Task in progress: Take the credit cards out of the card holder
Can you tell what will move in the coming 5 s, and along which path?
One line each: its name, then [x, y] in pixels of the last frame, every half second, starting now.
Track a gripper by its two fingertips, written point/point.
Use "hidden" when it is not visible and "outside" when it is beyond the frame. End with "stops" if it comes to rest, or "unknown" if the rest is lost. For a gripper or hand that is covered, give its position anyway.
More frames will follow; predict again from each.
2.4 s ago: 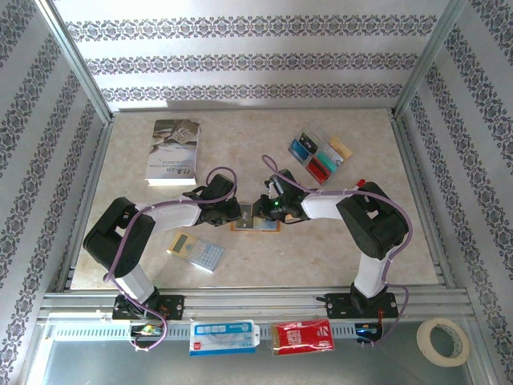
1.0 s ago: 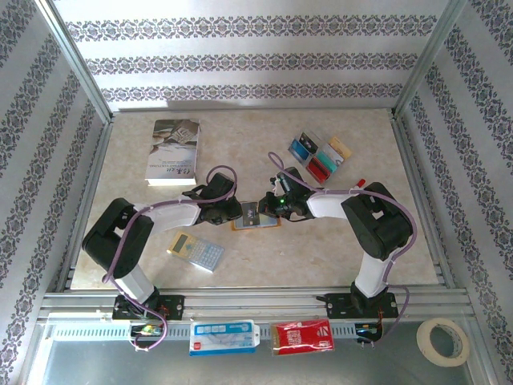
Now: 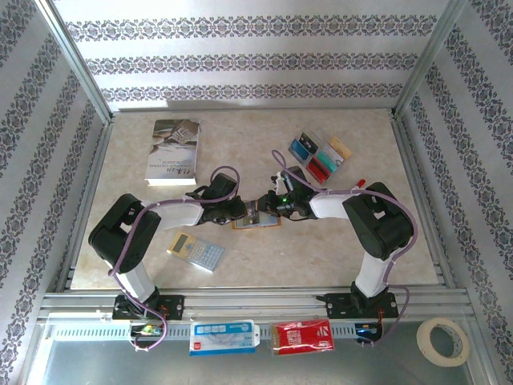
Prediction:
first black credit card: [251, 213] [249, 212] [253, 209] [270, 189] [288, 162] [300, 140] [305, 131] [305, 133] [306, 136] [308, 139] [308, 142]
robot's left gripper: [241, 214]/[244, 213] [241, 214]/[244, 213] [239, 213]/[244, 211] [233, 211]/[244, 208] [219, 203]/[237, 195] [198, 200]/[219, 188] [186, 207]/[207, 194] stops
robot's right gripper: [256, 208]/[259, 209] [253, 207]/[256, 208] [256, 206]/[257, 206] [274, 188]/[275, 188] [292, 159]/[292, 159] [305, 129]/[306, 129] [307, 123]/[307, 123] [306, 135]/[306, 135] [308, 137]/[308, 137] [309, 139]/[313, 136] [309, 133]/[317, 130]

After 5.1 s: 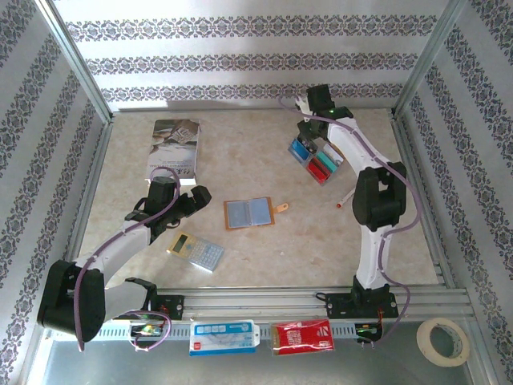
robot's left gripper: [186, 208]/[207, 196] [187, 207]/[207, 194] [185, 213]/[206, 200] [181, 213]/[201, 199] [181, 215]/[201, 202] [182, 216]/[203, 203] [184, 216]/[204, 203] [190, 217]/[208, 204] [206, 214]/[212, 208] [223, 221]/[226, 219] [229, 223]/[232, 221]
robot's right gripper: [306, 131]/[315, 127] [280, 162]/[296, 158] [249, 197]/[267, 191] [240, 213]/[258, 208] [236, 217]/[253, 212] [236, 218]/[252, 211] [237, 218]/[251, 211] [239, 217]/[251, 212] [243, 215]/[251, 212] stops

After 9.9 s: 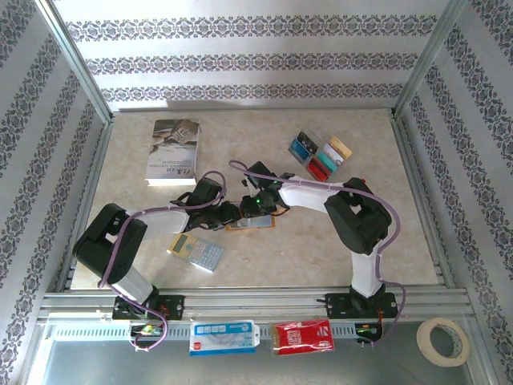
robot's left gripper: [236, 219]/[240, 217] [233, 221]/[241, 217] [236, 220]/[244, 216] [249, 215]/[257, 211] [262, 210]/[270, 207] [249, 208]/[259, 205] [241, 216]/[253, 213] [252, 216]/[264, 212] [242, 202]/[256, 196] [216, 214]/[226, 208] [224, 212]/[230, 209]
robot's right gripper: [245, 213]/[252, 212] [249, 205]/[257, 205] [252, 206]/[260, 206] [267, 197]/[275, 198] [275, 193]/[283, 194] [275, 193]/[283, 194] [274, 193]/[283, 194] [274, 192]/[289, 195] [266, 191]/[283, 193] [244, 204]/[256, 205] [243, 209]/[248, 210]

